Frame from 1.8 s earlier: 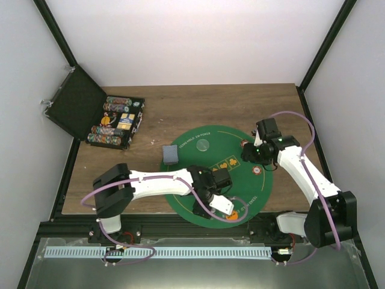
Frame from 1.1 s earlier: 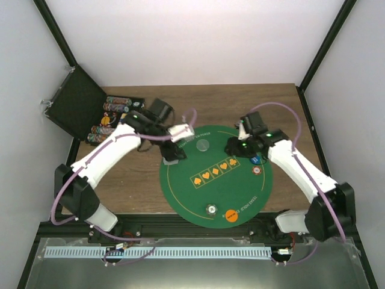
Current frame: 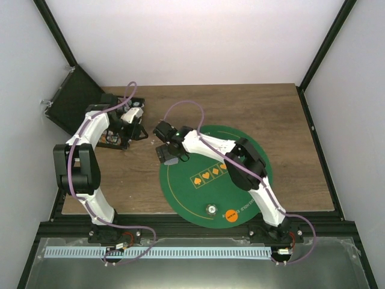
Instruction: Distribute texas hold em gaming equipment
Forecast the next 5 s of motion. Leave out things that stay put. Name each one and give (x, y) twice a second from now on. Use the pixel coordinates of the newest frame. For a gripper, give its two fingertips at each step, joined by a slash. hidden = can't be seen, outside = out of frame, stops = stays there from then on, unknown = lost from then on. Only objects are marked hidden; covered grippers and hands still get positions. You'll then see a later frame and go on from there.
robot's left gripper: (138, 135)/(147, 136) (139, 136)/(148, 137) (140, 140)/(149, 142) (151, 147)/(159, 149) (143, 140)/(150, 142) (149, 153)/(154, 155) (155, 151)/(160, 153) (159, 152)/(163, 155) (141, 145)/(149, 148) stops
robot's right gripper: (162, 157)/(182, 150) (160, 159)/(179, 152) (163, 160)/(180, 154) (165, 160)/(182, 156) (167, 146)/(183, 143) (177, 142)/(183, 141) (179, 149)/(181, 149) (181, 152)/(184, 152) (166, 149)/(186, 145) (164, 157)/(183, 152) (166, 157)/(180, 152)

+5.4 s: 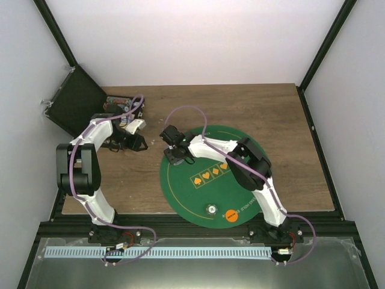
deck of blue-backed cards: (174, 155) (169, 170) (168, 179) (170, 180) (170, 181) (170, 181) (170, 180) (170, 172) (171, 157) stops
blue-backed playing card: (174, 154) (169, 169) (168, 178) (170, 179) (170, 181) (170, 181) (170, 180) (170, 171) (171, 156) stops
robot's left gripper: (139, 146)/(147, 148) (138, 144)/(145, 147) (145, 144)/(151, 152) (167, 174)/(159, 194) (173, 169)/(165, 190) (173, 171)/(166, 191) (172, 176)/(168, 189) (170, 172)/(168, 184) (169, 151)/(169, 163) stops
robot's right gripper: (169, 158)/(178, 153) (166, 183)/(171, 174) (163, 186)/(173, 167) (191, 168)/(208, 158) (189, 167)/(206, 159) (191, 170)/(207, 162) (191, 169)/(208, 164) (191, 163)/(207, 164) (180, 154)/(190, 157) (172, 151)/(180, 154) (171, 151)/(171, 152)

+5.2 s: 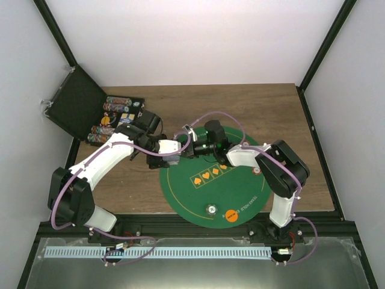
deck of blue-backed cards: (170, 156) (170, 154) (169, 152) (169, 151) stops
blue-backed playing card: (170, 154) (170, 153) (170, 151) (170, 150) (170, 149) (170, 149) (171, 149) (173, 149) (177, 147) (183, 143) (205, 130)
robot's left gripper: (168, 148)/(169, 167) (169, 153)/(169, 165) (169, 150)/(169, 161) (168, 149)/(168, 160) stops
robot's right gripper: (170, 153)/(171, 153) (171, 153)/(172, 154) (169, 153)/(173, 154) (173, 152)/(178, 152) (174, 150)/(179, 150) (176, 151)/(182, 151) (178, 148)/(182, 148) (180, 147)/(180, 147) (184, 143)/(184, 143) (189, 138)/(189, 138) (213, 126)/(213, 126)

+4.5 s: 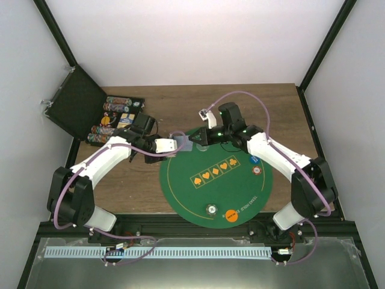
deck of blue-backed cards: (167, 149) (168, 148) (167, 148) (165, 147) (160, 146) stops
blue-backed playing card: (183, 143) (206, 130) (218, 137) (220, 139) (225, 139) (239, 147) (260, 138) (265, 141) (258, 166) (254, 177) (254, 178)
robot's left gripper: (165, 148)/(166, 159) (166, 147)/(167, 158) (165, 147)/(167, 158) (162, 147)/(165, 158) (156, 147)/(160, 157) stops
robot's right gripper: (190, 138)/(190, 138) (215, 126)/(215, 126) (226, 134)/(226, 134) (226, 137)/(226, 137) (233, 134)/(233, 134) (235, 149)/(235, 149) (267, 139)/(267, 139) (273, 128)/(273, 128) (255, 168)/(255, 168) stops

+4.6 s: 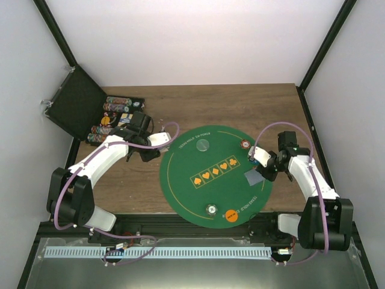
deck of blue-backed cards: (159, 144) (160, 144) (160, 143) (160, 142) (165, 143) (172, 143) (175, 143) (176, 142) (177, 141) (176, 144) (176, 145)
robot's left gripper: (155, 146)/(159, 156) (155, 145)/(159, 155) (156, 144)/(160, 154) (156, 143)/(160, 153) (158, 143)/(161, 154) (168, 143)/(170, 155) (172, 141)/(173, 154) (172, 140)/(173, 152) (172, 138)/(174, 150) (172, 139)/(174, 157) (175, 140)/(177, 159)
robot's right gripper: (257, 170)/(257, 169) (253, 172)/(253, 172) (254, 176)/(254, 176) (256, 175)/(256, 174) (257, 162)/(267, 149) (235, 126)/(246, 124) (187, 136)/(194, 141) (176, 138)/(181, 143) (175, 142)/(178, 144) (175, 145)/(176, 145) (176, 146)/(177, 146)

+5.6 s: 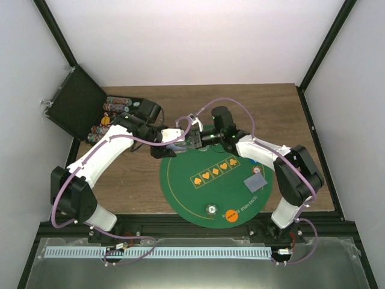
deck of blue-backed cards: (176, 144) (175, 144) (174, 144) (174, 144) (174, 145) (174, 145) (173, 146) (172, 146) (170, 146) (163, 144) (157, 141)
blue-backed playing card: (176, 144) (176, 144) (176, 143) (176, 143) (176, 143) (178, 143) (180, 142) (182, 140) (187, 137) (186, 164) (183, 192)
robot's left gripper: (175, 142)/(175, 156) (175, 142)/(175, 156) (174, 142)/(175, 155) (173, 143)/(173, 155) (173, 144)/(174, 155) (173, 144)/(173, 155) (172, 144)/(173, 156) (172, 144)/(172, 156) (169, 144)/(170, 156) (161, 143)/(164, 154) (154, 141)/(158, 151)
robot's right gripper: (176, 145)/(176, 145) (175, 144)/(176, 144) (175, 144)/(176, 144) (175, 144)/(178, 145) (176, 144)/(180, 145) (179, 143)/(183, 144) (181, 143)/(185, 143) (184, 141)/(184, 141) (192, 136)/(192, 136) (196, 146)/(196, 146) (187, 203)/(187, 203)

